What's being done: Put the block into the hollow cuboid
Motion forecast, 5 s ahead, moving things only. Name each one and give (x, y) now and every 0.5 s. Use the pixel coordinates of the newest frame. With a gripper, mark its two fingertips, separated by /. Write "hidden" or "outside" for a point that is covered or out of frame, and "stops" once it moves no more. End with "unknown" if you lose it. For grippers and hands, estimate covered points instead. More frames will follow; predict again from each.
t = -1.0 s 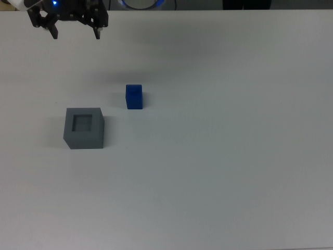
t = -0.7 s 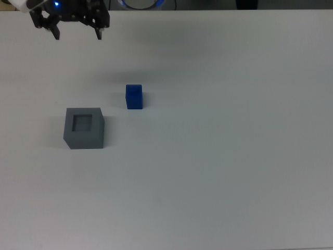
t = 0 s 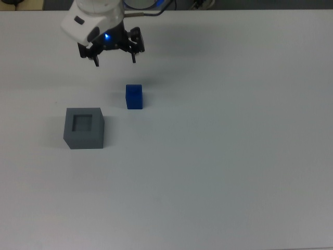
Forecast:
blue block: (134, 97) (134, 97) (134, 97) (131, 98) (97, 93) (79, 104) (78, 113) (76, 114) (78, 116) (81, 118) (81, 118)
gripper: (99, 63)/(132, 60) (114, 81)/(145, 76) (122, 93)/(150, 88) (127, 95)/(142, 92) (91, 86)/(109, 85) (69, 95)/(88, 96) (68, 104)/(86, 105) (67, 106)/(85, 107) (67, 106)/(85, 108) (59, 104)/(90, 106) (56, 102)/(90, 104)

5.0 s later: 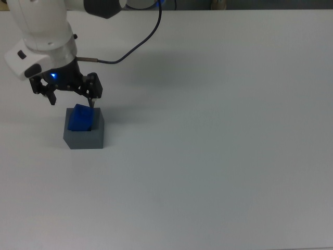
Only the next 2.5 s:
gripper: (56, 102)/(90, 104) (57, 66)/(94, 67) (59, 56)/(97, 56) (58, 56)/(97, 56) (48, 52)/(86, 53) (29, 47)/(67, 50)

